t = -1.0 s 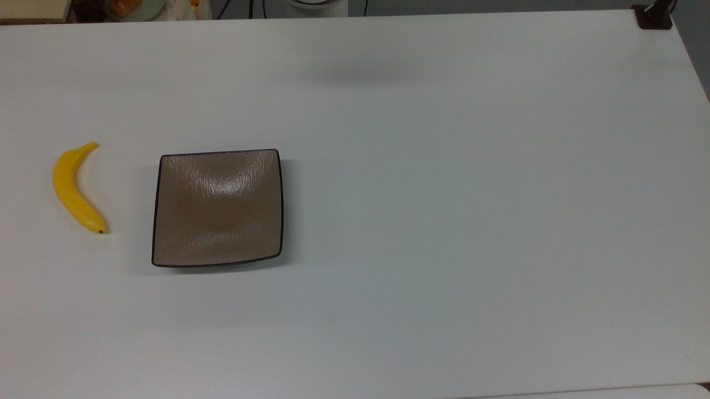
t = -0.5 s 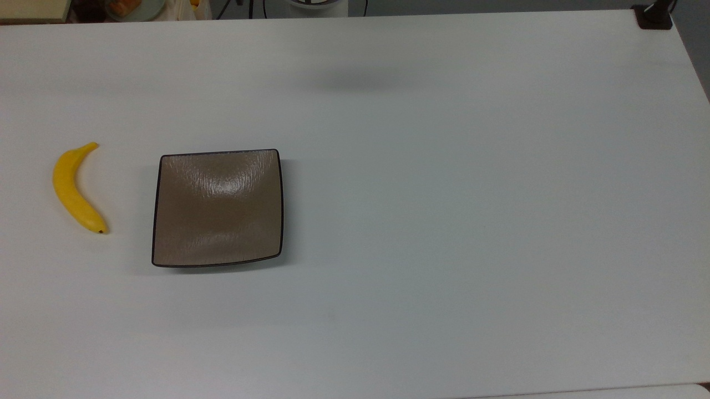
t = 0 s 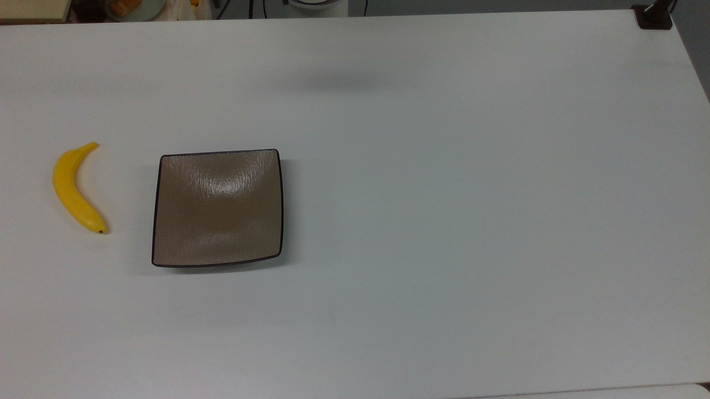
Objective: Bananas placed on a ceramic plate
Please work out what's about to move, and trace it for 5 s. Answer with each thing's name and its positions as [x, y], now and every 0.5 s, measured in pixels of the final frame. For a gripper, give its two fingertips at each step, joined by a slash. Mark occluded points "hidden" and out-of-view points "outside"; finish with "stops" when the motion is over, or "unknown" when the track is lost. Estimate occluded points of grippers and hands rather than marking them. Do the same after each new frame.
yellow banana: [72, 188] [72, 188] [72, 188] [72, 188] [72, 188] [72, 188] [72, 188] [72, 188] [77, 192] [69, 189] [58, 150]
gripper: [216, 5]/[278, 2] [126, 37]/[187, 29] [51, 62]/[113, 57] [43, 119]/[100, 113] [34, 154]/[88, 148] [30, 178]/[84, 173] [47, 188]/[98, 184] [51, 194]/[100, 189] [66, 196]/[87, 194] [62, 195]/[81, 193] [39, 157]/[61, 155]

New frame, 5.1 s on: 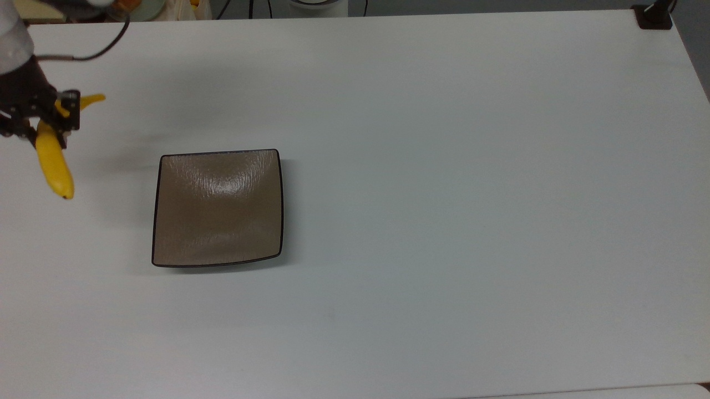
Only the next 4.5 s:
yellow banana: [57, 142] [101, 82] [155, 98] [170, 145] [177, 176] [194, 195] [203, 207] [201, 211] [220, 209] [220, 210]
gripper: [42, 148]/[64, 145] [86, 93]/[110, 88] [139, 105]/[162, 102] [154, 148]/[175, 147] [160, 178]/[181, 178] [181, 197]/[200, 198] [189, 206]/[208, 206] [180, 204]/[219, 205] [168, 154]/[224, 156] [186, 26]/[248, 28]

